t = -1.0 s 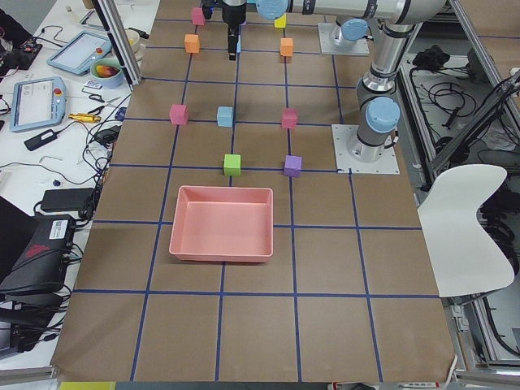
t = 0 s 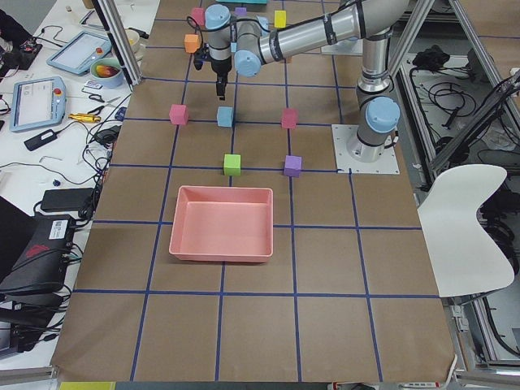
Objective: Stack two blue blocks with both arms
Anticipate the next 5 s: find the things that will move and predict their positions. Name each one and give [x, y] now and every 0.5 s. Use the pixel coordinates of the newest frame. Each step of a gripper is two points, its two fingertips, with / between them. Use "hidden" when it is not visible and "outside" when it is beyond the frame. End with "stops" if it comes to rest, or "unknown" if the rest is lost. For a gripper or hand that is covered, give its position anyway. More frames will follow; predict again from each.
light blue block: [225, 116] [225, 116] [225, 116] [225, 116] [223, 115] [221, 113] [218, 106] [222, 93] [217, 91] [213, 89] [207, 89]
light blue block: [234, 44] [234, 44] [234, 44] [234, 43] [229, 39] [225, 35] hidden [208, 60] [210, 70] [212, 77] [212, 77]
left gripper: [222, 100]/[223, 89] [222, 111]/[223, 101] [223, 122]/[223, 112] [223, 123]/[224, 113] [221, 121]/[222, 111] [219, 118]/[220, 110] [216, 111]/[217, 103] [220, 97]/[221, 89] [215, 96]/[216, 87] [210, 94]/[211, 86] [205, 94]/[206, 86]
right gripper: outside outside [228, 35]/[229, 28] [230, 44]/[231, 38] [226, 41]/[227, 35] [222, 37]/[223, 32] [209, 41]/[210, 35] [205, 62]/[206, 56] [207, 71]/[208, 64] [209, 76]/[209, 68] [208, 68]/[209, 60]

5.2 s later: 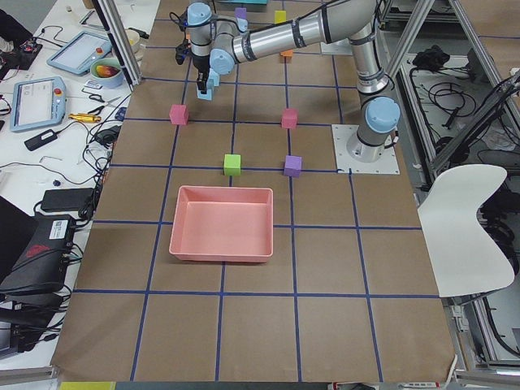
light blue block: [205, 89] [205, 80] [205, 70] [207, 66] stops
left gripper: [203, 94]/[204, 86] [203, 84]/[204, 77] [204, 75]/[205, 67] [206, 71]/[206, 64] [208, 70]/[209, 63] [209, 70]/[210, 63] [210, 71]/[210, 63] [209, 71]/[210, 63] [208, 71]/[209, 61] [211, 67]/[211, 57] [224, 63]/[225, 54]

